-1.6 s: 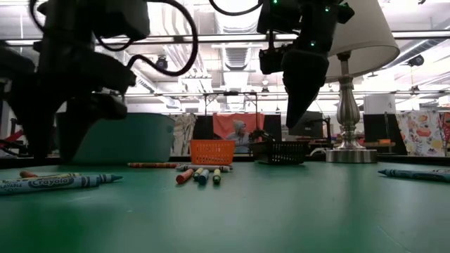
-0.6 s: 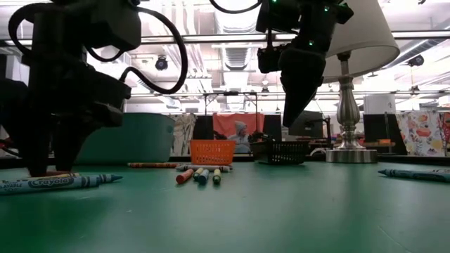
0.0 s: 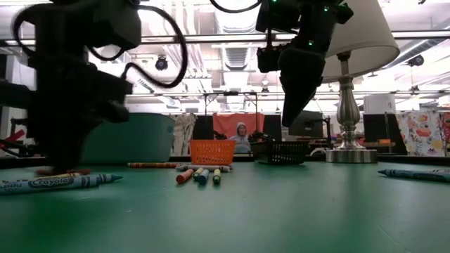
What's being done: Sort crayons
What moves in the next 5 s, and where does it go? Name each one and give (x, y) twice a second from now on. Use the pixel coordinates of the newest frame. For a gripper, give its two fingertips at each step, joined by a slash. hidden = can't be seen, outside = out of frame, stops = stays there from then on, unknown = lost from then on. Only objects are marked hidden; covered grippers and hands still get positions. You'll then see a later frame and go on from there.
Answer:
robot's left gripper: (72, 173)/(71, 173) (124, 114)/(124, 114) (144, 90)/(144, 90) (116, 123)/(116, 123) (125, 138)/(125, 138) (140, 123)/(141, 124) (162, 77)/(164, 76) (161, 63)/(163, 62) (160, 70)/(162, 68) stops
robot's right gripper: (285, 125)/(285, 126) (282, 127)/(283, 127) (278, 125)/(279, 126) (259, 117)/(259, 117) (245, 112)/(245, 112) (243, 111)/(245, 112) (236, 101)/(240, 105) (321, 114)/(329, 118) (387, 112)/(393, 112) (351, 127)/(359, 129) (350, 145)/(354, 146)

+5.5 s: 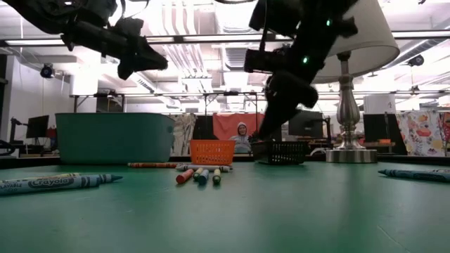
red-orange crayon: (150, 165) (150, 165) (150, 165) (150, 165) (150, 165) (150, 165) (150, 165) (151, 165) (152, 165) (148, 166) (143, 150)
robot's left gripper: (164, 65)/(165, 62) (172, 51)/(173, 47) (180, 54)/(180, 49) (166, 96)/(166, 93) (154, 130)/(153, 130) (148, 154)/(147, 155) (146, 160)/(145, 161) (149, 157)/(148, 159) (149, 165)/(148, 168) (139, 173)/(138, 174) (135, 150)/(135, 150)
robot's right gripper: (259, 139)/(259, 137) (219, 114)/(220, 114) (234, 115)/(234, 114) (284, 126)/(282, 125) (272, 118)/(272, 118) (262, 115)/(262, 115) (260, 113)/(260, 114) (255, 110)/(255, 111) (257, 113)/(257, 113) (261, 122)/(261, 122) (261, 122)/(261, 122)

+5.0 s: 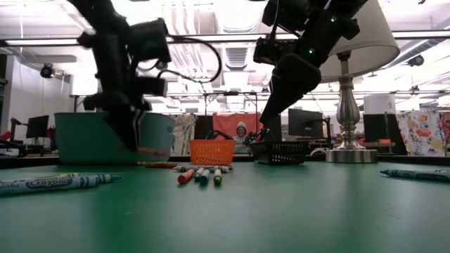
red-orange crayon: (143, 150) (139, 84) (112, 106) hidden hidden hidden hidden hidden hidden hidden hidden
robot's left gripper: (135, 150)/(135, 150) (133, 84)/(133, 84) (106, 111)/(106, 111) (102, 117)/(102, 118) (134, 104)/(136, 104) (162, 70)/(163, 70) (176, 78)/(176, 77) (185, 89)/(184, 89) (187, 84)/(187, 84) (184, 88)/(184, 88) (183, 89)/(183, 89)
robot's right gripper: (261, 122)/(261, 122) (261, 122)/(261, 122) (261, 122)/(260, 121) (259, 120)/(258, 120) (260, 121)/(261, 122) (298, 131)/(300, 132) (364, 127)/(364, 126) (361, 131)/(365, 131) (389, 134)/(394, 136) (396, 147)/(401, 146) (390, 164)/(394, 162)

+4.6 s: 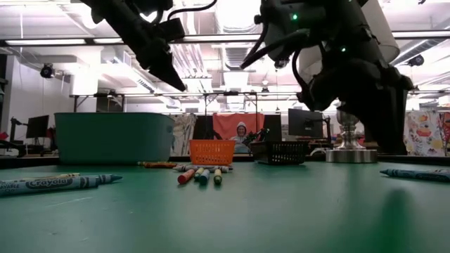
blue crayon: (423, 175) (423, 175) (423, 175) (423, 176) (415, 171) (385, 158) (311, 145) (238, 133) hidden hidden hidden
robot's left gripper: (183, 89)/(183, 89) (183, 89)/(183, 89) (183, 89)/(183, 89) (183, 89)/(183, 89) (184, 88)/(184, 88) (193, 70)/(193, 69) (179, 36)/(179, 34) (169, 27)/(170, 24) (176, 35)/(176, 32) (177, 78)/(178, 77) (168, 126)/(167, 127)
robot's right gripper: (397, 153)/(401, 151) (389, 166)/(393, 163) (384, 177)/(389, 174) (381, 184)/(384, 182) (379, 182)/(380, 182) (332, 137)/(333, 138) (204, 68)/(205, 69) (204, 109)/(205, 109) (204, 107)/(210, 109) (221, 89)/(226, 91) (245, 91)/(248, 93)

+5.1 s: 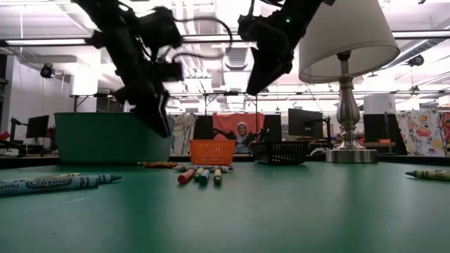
orange crayon: (161, 165) (161, 165) (158, 141) (156, 116) (142, 99) hidden hidden hidden hidden hidden hidden
robot's left gripper: (168, 134)/(166, 135) (167, 161)/(162, 165) (164, 169)/(162, 171) (161, 138)/(161, 139) (150, 80)/(149, 80) (112, 118)/(112, 118) (113, 127)/(113, 128) (145, 108)/(146, 107) (166, 89)/(166, 89) (179, 82)/(179, 81) (183, 77)/(183, 77)
robot's right gripper: (249, 93)/(252, 95) (254, 97)/(256, 98) (253, 97)/(256, 99) (253, 98)/(256, 99) (253, 98)/(256, 99) (249, 96)/(252, 97) (249, 96)/(252, 97) (249, 96)/(252, 97) (275, 107)/(278, 109) (314, 112)/(317, 114) (379, 122)/(383, 122)

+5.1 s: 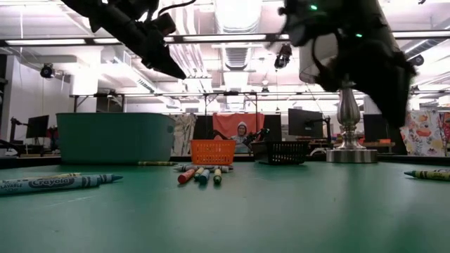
robot's left gripper: (184, 77)/(184, 76) (186, 73)/(187, 73) (187, 72)/(187, 72) (187, 72)/(187, 72) (187, 72)/(187, 72) (187, 72)/(187, 72) (187, 72)/(187, 72) (187, 72)/(187, 72) (191, 66)/(191, 66) (179, 47)/(179, 46) (155, 6)/(155, 4)
robot's right gripper: (400, 127)/(405, 126) outside outside outside outside outside outside outside (345, 97)/(345, 97) (244, 55)/(244, 55) (173, 23)/(173, 23)

